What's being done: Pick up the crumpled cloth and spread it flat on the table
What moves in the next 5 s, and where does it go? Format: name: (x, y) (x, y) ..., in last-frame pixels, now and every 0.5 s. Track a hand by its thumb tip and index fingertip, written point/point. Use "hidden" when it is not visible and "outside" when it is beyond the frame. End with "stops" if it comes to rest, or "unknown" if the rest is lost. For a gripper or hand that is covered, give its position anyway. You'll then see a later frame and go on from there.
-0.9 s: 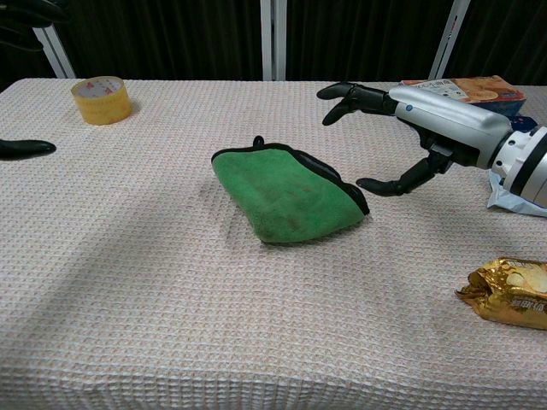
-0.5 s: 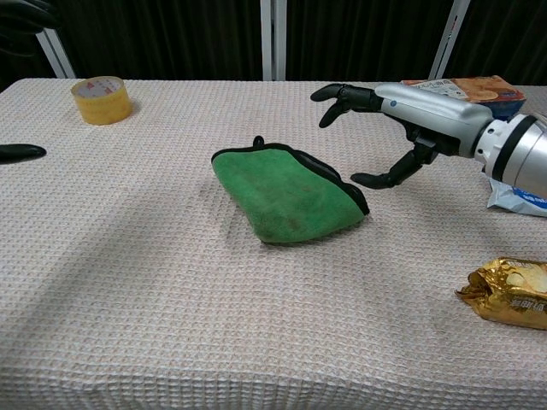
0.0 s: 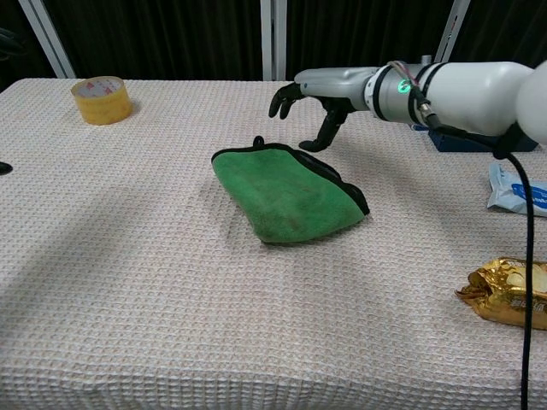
green and grey cloth: (288, 192) (288, 192) (285, 188) (259, 125) (246, 115) (241, 141) (238, 156) (236, 158) (243, 139) (223, 76) (206, 38)
left robot hand: (12, 168)/(7, 58) (8, 175)/(5, 66) (7, 178)/(6, 72) outside (40, 147)/(41, 100) (110, 141)/(121, 103) (184, 159)/(208, 122) (185, 161)/(203, 141) (172, 128)/(175, 100) (114, 32)/(108, 18) (54, 3)/(54, 0)
right robot hand: (300, 145)/(282, 118) (289, 156)/(272, 139) (272, 145)/(263, 135) (215, 28)/(205, 27) (207, 0)/(197, 0) (209, 32)/(194, 29) (200, 57)/(184, 55) (195, 61)/(179, 57) (248, 36)/(239, 27) outside outside

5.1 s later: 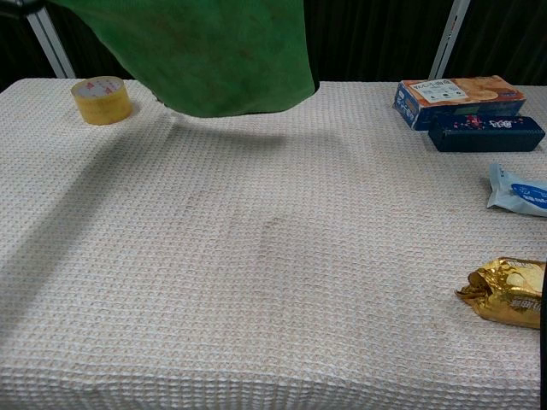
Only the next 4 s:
green and grey cloth: (203, 32) (205, 148) (205, 178) (208, 209) (208, 209) (208, 209) (206, 210) (201, 212) (201, 212)
left robot hand: (43, 2)/(44, 0) (53, 158)/(52, 146) (39, 208)/(56, 203) (15, 228)/(55, 178) (13, 220)/(50, 163) (90, 231)/(129, 210) (74, 253)/(110, 235) (43, 251)/(79, 230) (1, 185)/(35, 151)
right robot hand: outside (304, 108)/(294, 102) (296, 196)/(285, 196) (323, 269)/(229, 204) (347, 160)/(280, 67) (405, 120)/(353, 26) (415, 134)/(366, 46) (424, 138)/(376, 53) (462, 125)/(421, 51)

